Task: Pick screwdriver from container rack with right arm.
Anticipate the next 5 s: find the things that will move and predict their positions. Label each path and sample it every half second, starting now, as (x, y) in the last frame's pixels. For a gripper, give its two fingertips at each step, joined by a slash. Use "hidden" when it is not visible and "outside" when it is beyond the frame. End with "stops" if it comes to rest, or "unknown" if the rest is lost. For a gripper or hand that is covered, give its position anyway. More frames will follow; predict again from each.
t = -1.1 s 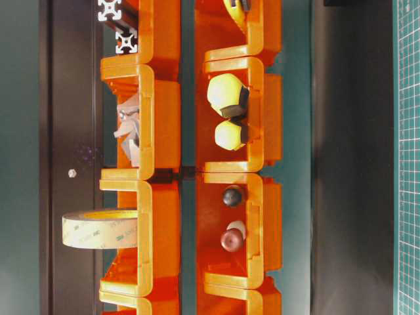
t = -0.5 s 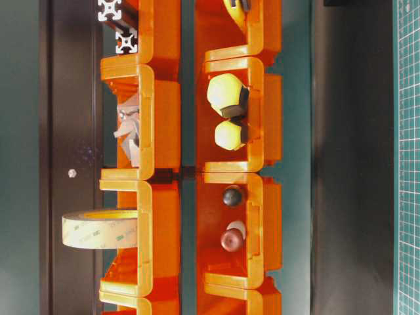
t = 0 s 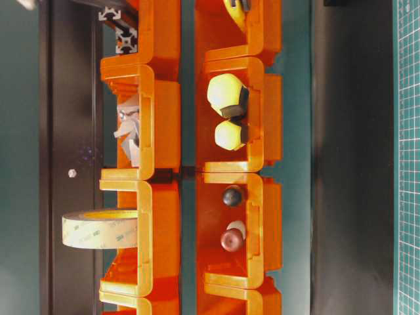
large yellow and black screwdriver: (228, 96) (228, 96) (228, 96) (228, 96) (228, 96) (222, 93) (207, 85) (192, 77) (159, 48) (125, 24) (131, 41)
black robot gripper: (129, 10)/(136, 5) (111, 75)/(119, 60) (139, 63)/(162, 47) (165, 82)/(247, 57) (187, 102)/(262, 89) (196, 100)/(263, 94) (180, 85)/(236, 81) (163, 70)/(210, 69) (115, 20)/(159, 22) outside outside

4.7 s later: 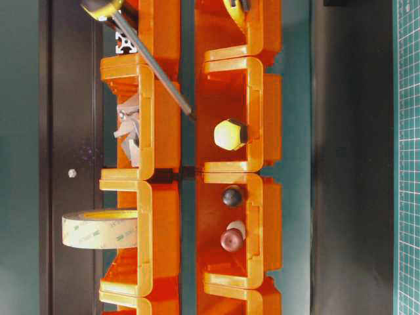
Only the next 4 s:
large yellow and black screwdriver: (113, 13) (146, 61) (293, 143) (347, 146) (374, 166) (400, 186) (416, 199) hidden hidden
black robot gripper: outside outside (231, 112)/(297, 105) (288, 119)/(354, 124) (311, 126)/(379, 118) (334, 133)/(404, 112) (346, 137)/(419, 107) (312, 116)/(390, 101) (262, 87)/(344, 94)

